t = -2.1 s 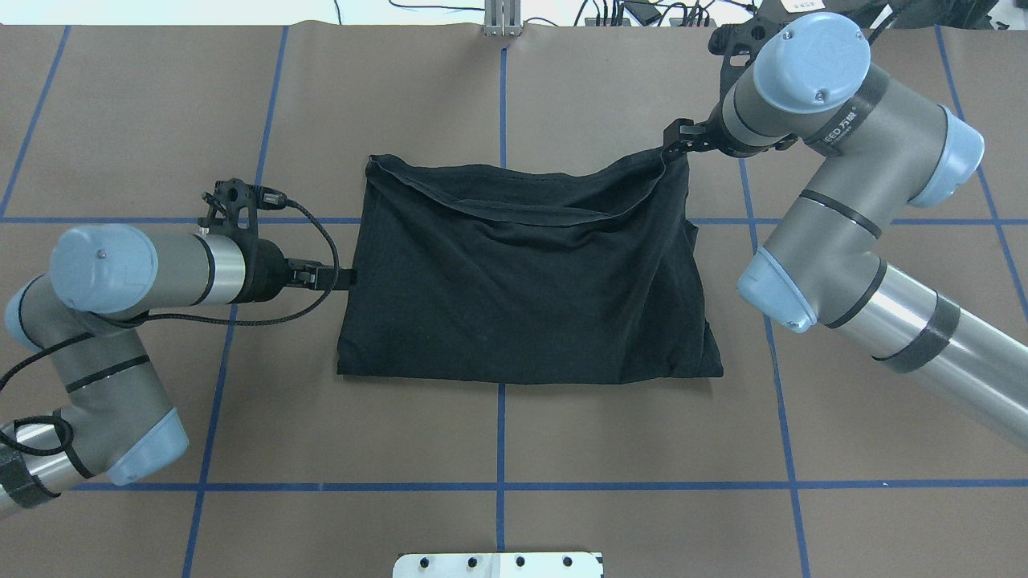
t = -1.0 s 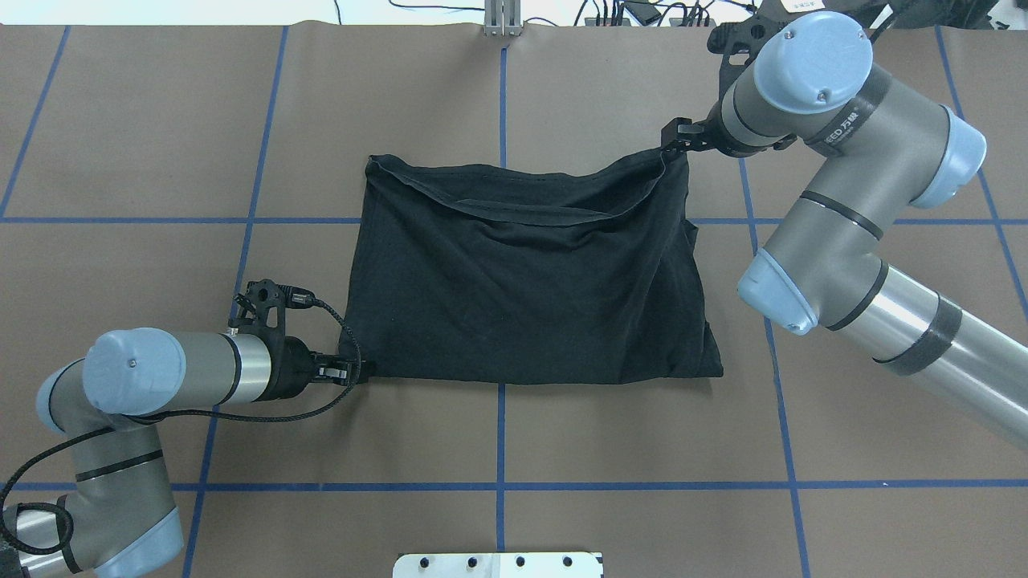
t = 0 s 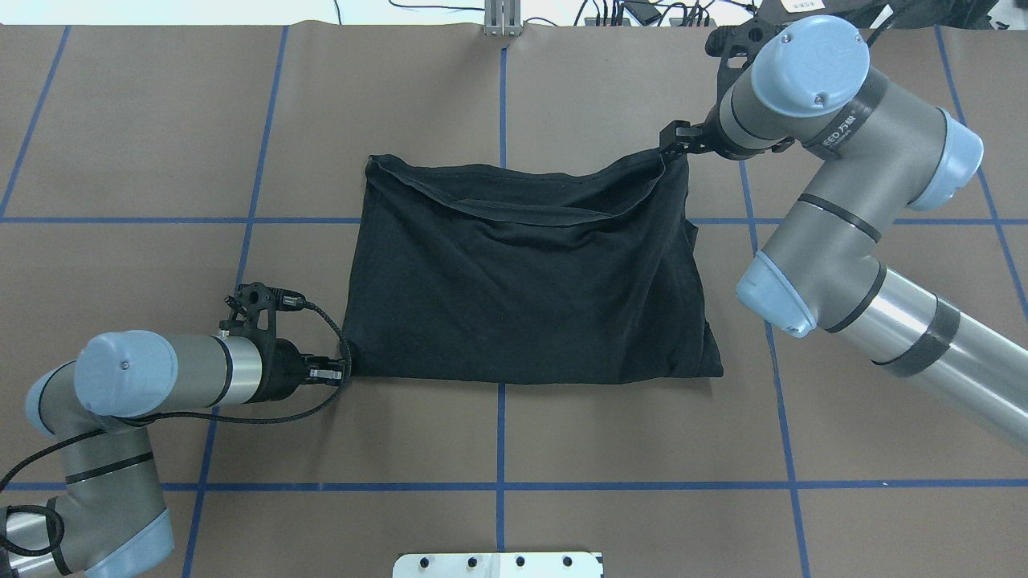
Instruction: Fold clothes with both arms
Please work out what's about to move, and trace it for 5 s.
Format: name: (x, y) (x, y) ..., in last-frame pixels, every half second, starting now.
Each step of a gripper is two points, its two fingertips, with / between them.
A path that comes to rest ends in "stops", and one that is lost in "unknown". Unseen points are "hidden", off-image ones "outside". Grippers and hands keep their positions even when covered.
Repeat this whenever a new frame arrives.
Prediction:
black shirt: (527, 275) (522, 276) (469, 265) (411, 253) (370, 235) (361, 229) stops
robot's left gripper: (347, 366)/(358, 368) (342, 362)/(343, 363) (284, 316)/(285, 316) (207, 197)/(209, 197) (228, 90)/(229, 91) (208, 63)/(224, 71) (153, 70)/(197, 97) (146, 80)/(193, 105) stops
robot's right gripper: (676, 152)/(740, 151) (675, 153)/(739, 153) (660, 166)/(723, 164) (643, 176)/(707, 174) (630, 187)/(692, 186) (608, 196)/(669, 196) (507, 190)/(569, 193) (440, 234)/(500, 218) (439, 261)/(483, 220) (447, 276)/(481, 236) (436, 281)/(465, 247)

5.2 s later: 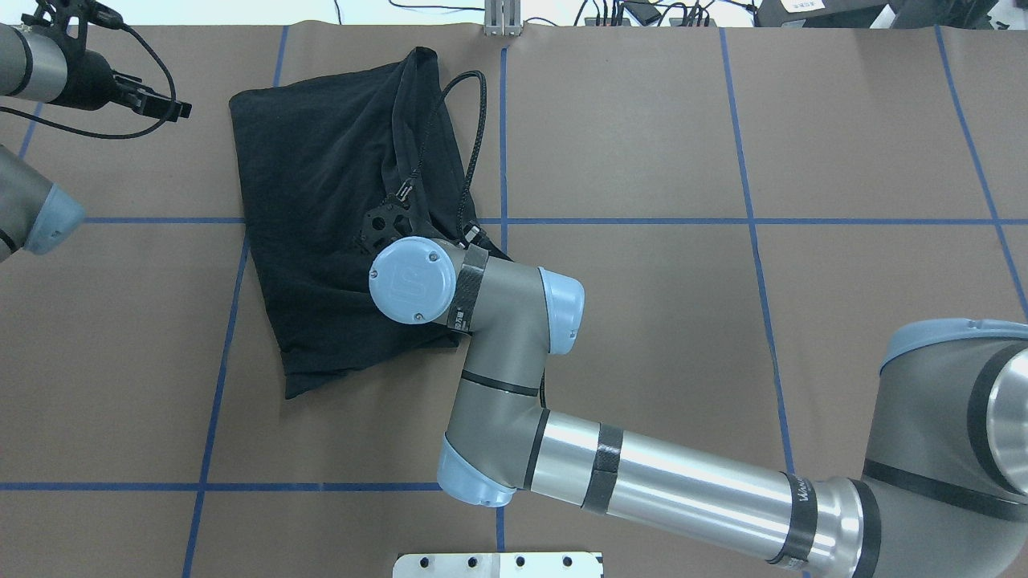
black shirt: (361, 230) (361, 230) (361, 230) (371, 232) (404, 240) (424, 247) stops
robot's left gripper: (143, 87)/(189, 111) (139, 91)/(186, 115) (139, 91)/(186, 115) (140, 92)/(186, 115) (141, 91)/(188, 113) (142, 90)/(189, 111) (191, 108)/(237, 121) (297, 227)/(342, 226) (332, 314)/(379, 303) (328, 372)/(378, 360) (334, 395)/(381, 383)
robot's right gripper: (441, 277)/(462, 252) (443, 273)/(456, 258) (446, 273)/(446, 273) (474, 252)/(474, 252) (561, 283)/(561, 283) (547, 322)/(571, 307) (560, 255)/(616, 233) (559, 234)/(620, 228) stops

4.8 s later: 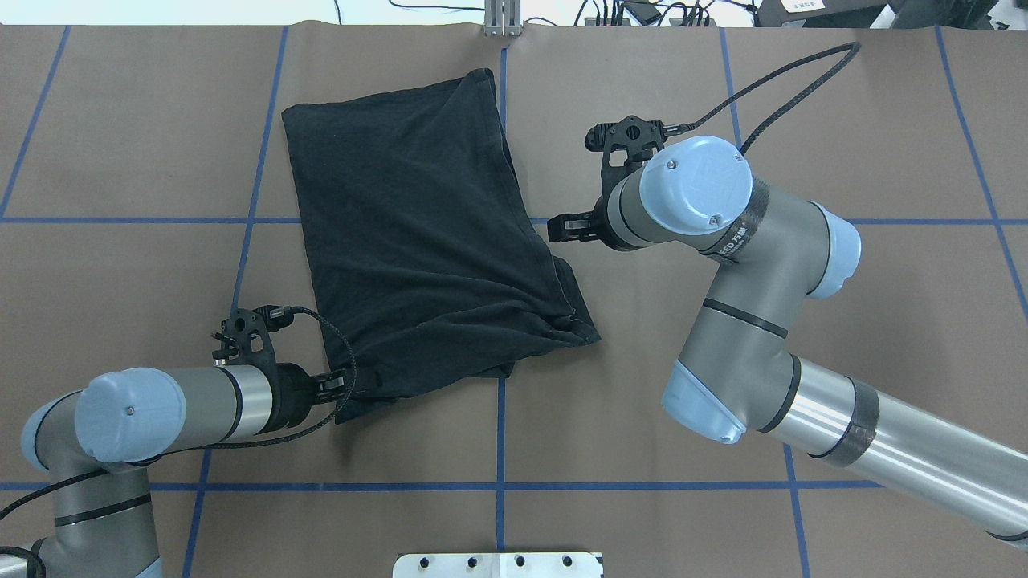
black shirt: (424, 247) (424, 247) (424, 247) (425, 248) (425, 272) (419, 294) (416, 302) stops
robot's left gripper: (333, 392)/(381, 379) (337, 396)/(377, 385) (341, 400)/(375, 391) (363, 399)/(367, 399) (382, 431)/(385, 430) (357, 469)/(361, 469) stops
robot's right gripper: (564, 235)/(625, 229) (564, 236)/(625, 230) (564, 236)/(625, 230) (563, 235)/(624, 230) (569, 241)/(631, 235) (545, 287)/(608, 281) (517, 328)/(580, 328) (479, 345)/(537, 360) (499, 360)/(555, 374) (502, 371)/(551, 384) (510, 381)/(539, 389)

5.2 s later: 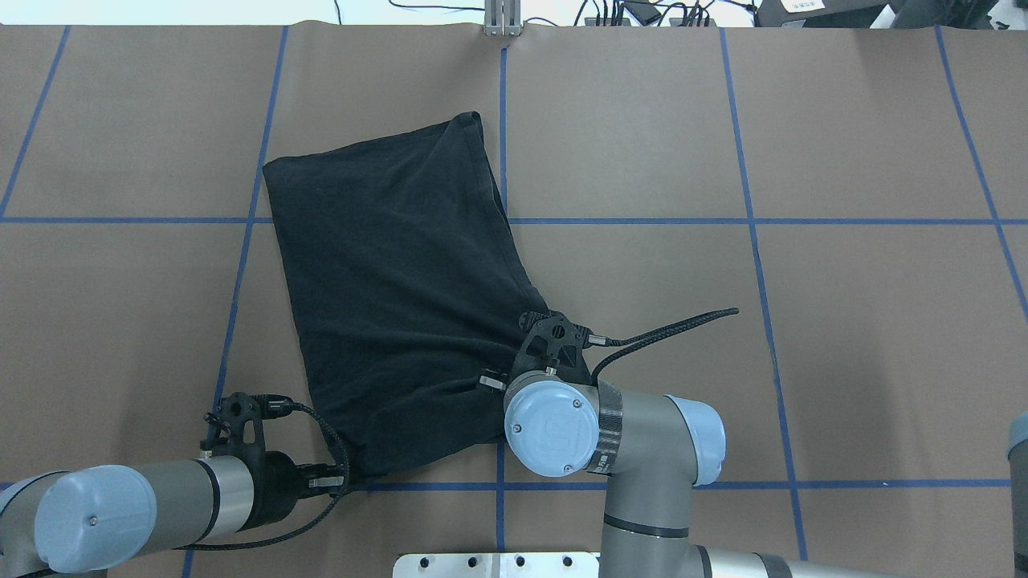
black shirt: (416, 302) (416, 302) (421, 306) (433, 318) (461, 355) (476, 370) (471, 335) (470, 315) (472, 303) (472, 296) (472, 288)
robot's left gripper: (354, 471)/(357, 471) (355, 471)/(359, 471) (359, 471)/(363, 471) (382, 470)/(386, 470) (392, 485)/(396, 484) (397, 479)/(401, 479) (379, 404)/(383, 404) (395, 316)/(399, 315) (389, 248)/(392, 247) (382, 231)/(385, 230) (375, 231)/(379, 230)
robot's right gripper: (509, 381)/(538, 389) (515, 377)/(522, 379) (515, 364)/(516, 365) (519, 358)/(521, 359) (564, 456)/(566, 457) (571, 454)/(573, 454) (561, 373)/(562, 374) (542, 310)/(544, 310) (533, 262)/(534, 263) (515, 228)/(517, 229) (509, 211)/(510, 212)

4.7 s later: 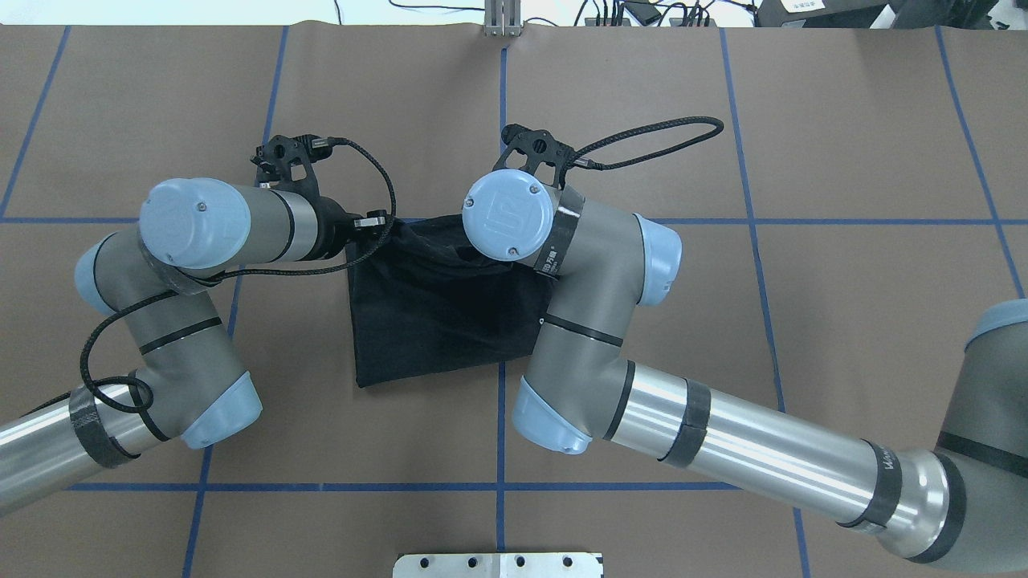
black shirt: (472, 294) (472, 285) (472, 273) stops
robot's left gripper: (378, 230)/(382, 230) (377, 231)/(381, 230) (371, 214)/(387, 212) (293, 184)/(344, 190) (267, 181)/(319, 191) (265, 182)/(317, 192) (265, 182)/(317, 191) (265, 182)/(317, 191) (248, 187)/(301, 197) (154, 164)/(216, 181) outside/(33, 154)
robot's right gripper: (511, 220)/(512, 221) (511, 210)/(512, 211) (500, 178)/(516, 183) (450, 173)/(510, 192) (438, 261)/(492, 271) (494, 230)/(499, 231) (494, 181)/(494, 181) (501, 138)/(501, 138) (517, 112)/(522, 113) (538, 105)/(586, 106) (678, 112)/(738, 107)

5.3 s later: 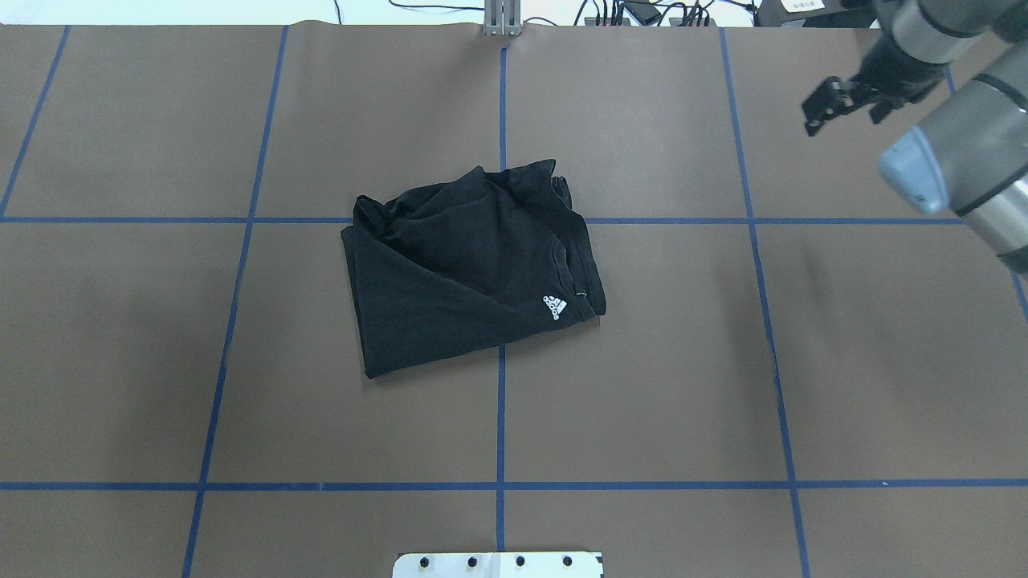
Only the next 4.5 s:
robot's right gripper: (805, 131)/(864, 119) (986, 195)/outside outside outside outside outside outside stops

